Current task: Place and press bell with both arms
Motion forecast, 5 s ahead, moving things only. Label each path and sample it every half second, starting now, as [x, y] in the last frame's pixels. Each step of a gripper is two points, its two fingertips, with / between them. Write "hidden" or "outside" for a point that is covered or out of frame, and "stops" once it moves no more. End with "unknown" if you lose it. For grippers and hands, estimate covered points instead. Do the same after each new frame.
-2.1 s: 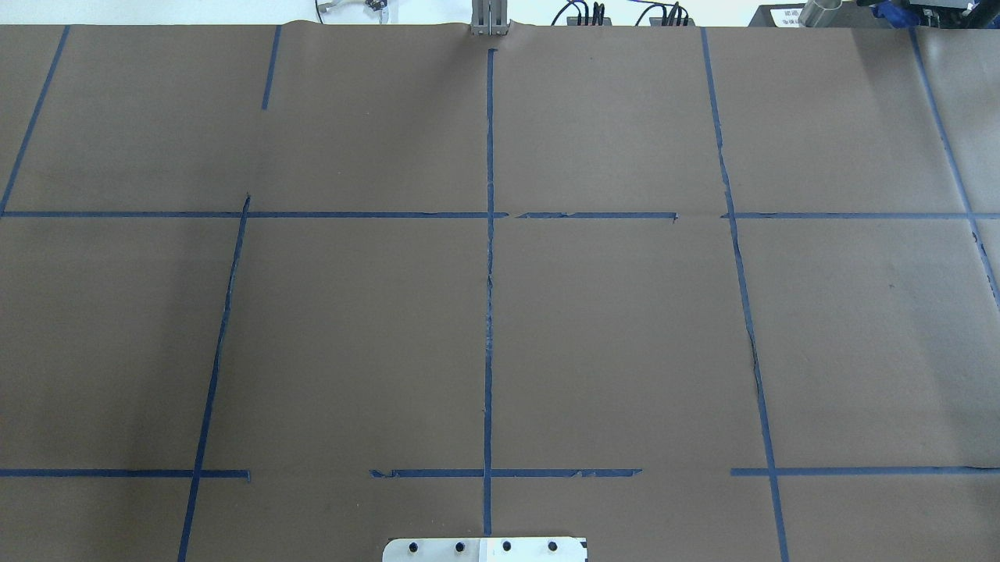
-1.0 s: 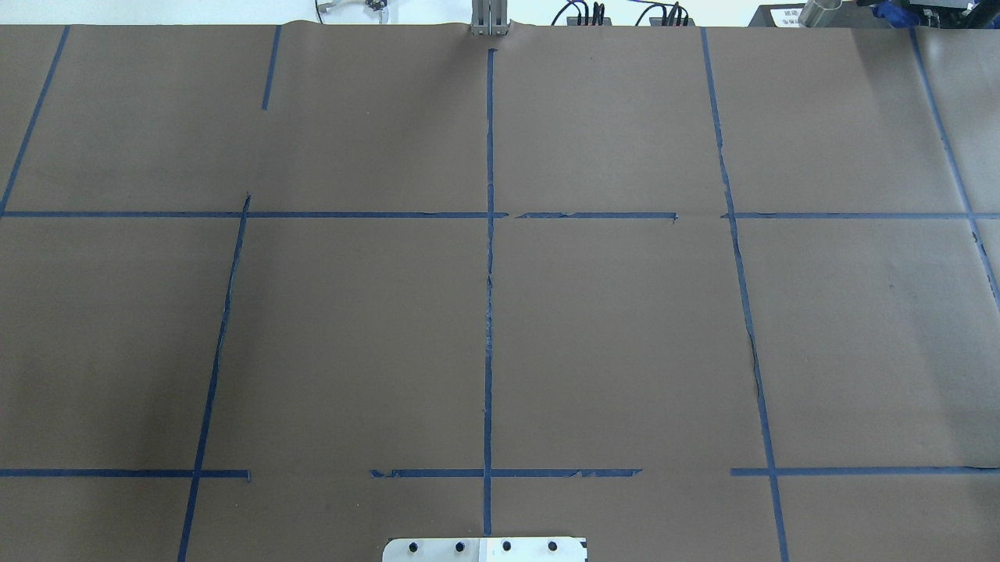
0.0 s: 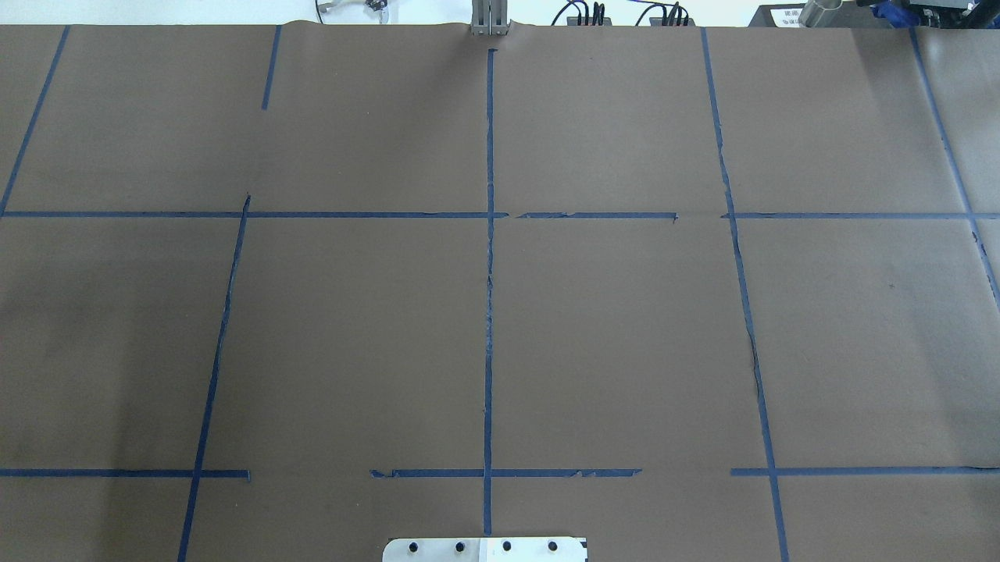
light blue bell: hidden hidden hidden hidden hidden hidden hidden hidden [65, 301] [204, 283] [342, 266]
robot's left gripper: outside outside outside outside outside outside outside outside [42, 289]/[84, 294] [208, 276]/[252, 275] [340, 277]/[383, 269]

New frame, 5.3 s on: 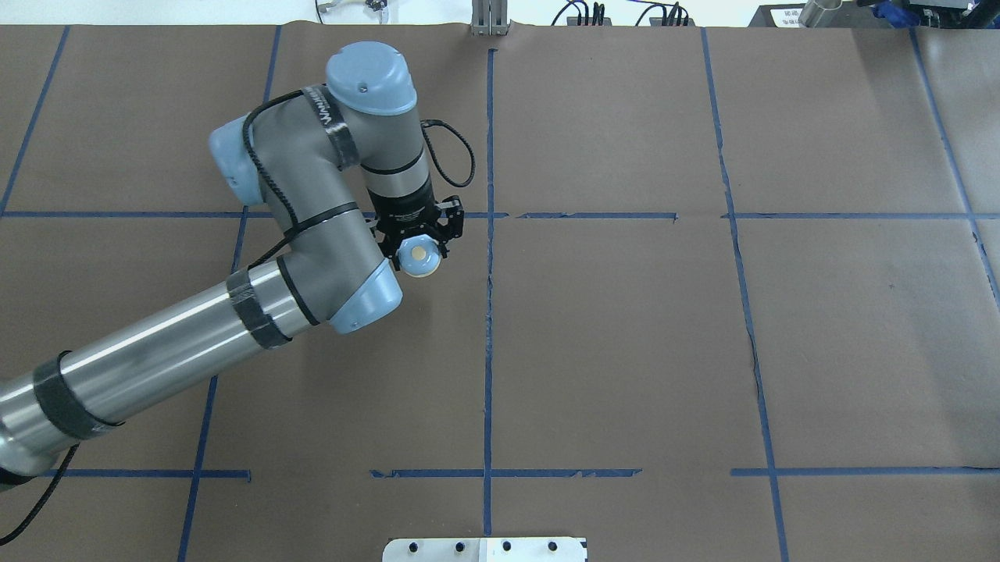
light blue bell: [419, 256] [464, 250] [485, 252] [484, 254] [483, 254] [483, 254] [483, 254] [483, 254] [483, 254] [483, 254] hidden
robot's left gripper: [396, 266]/[437, 256] [450, 253]/[488, 241] [468, 262]/[506, 251] [465, 262]/[510, 249] [450, 241]/[504, 224] [342, 230]/[405, 223] [193, 227]/[261, 229] outside/[39, 221] outside outside outside
robot's right gripper: outside outside outside outside outside outside [980, 231]/outside [823, 191]/[877, 180] [663, 202]/[724, 196] [527, 212]/[591, 211] [452, 200]/[502, 200]

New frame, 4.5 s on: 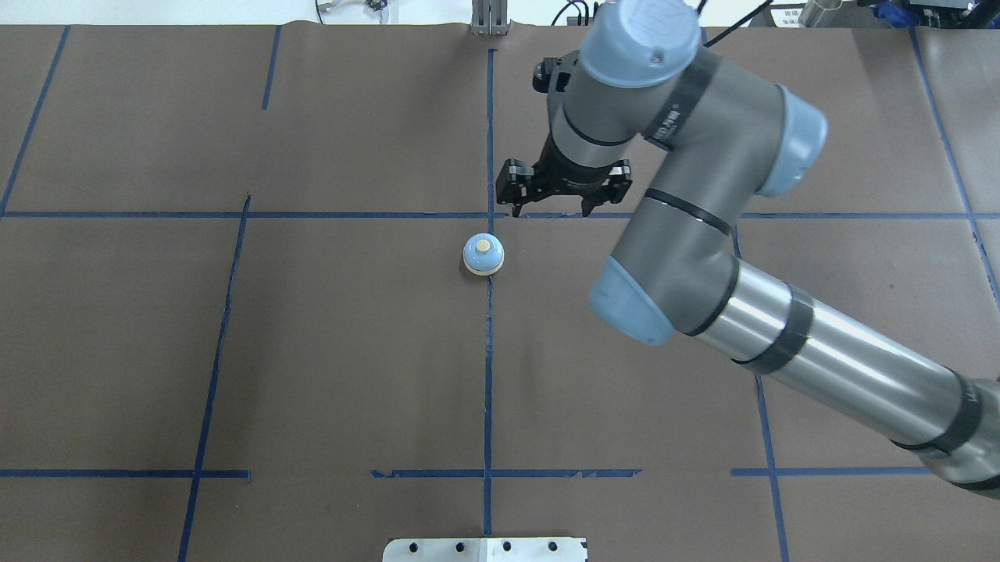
robot's right gripper: [517, 210]/[580, 209] [451, 201]/[497, 201] [479, 222]/[479, 222] [477, 232]/[477, 232] [479, 237]/[479, 237] [485, 243]/[485, 243] [481, 238]/[481, 238] [490, 209]/[508, 209] [633, 172]/[688, 160] [873, 184]/[925, 166] outside

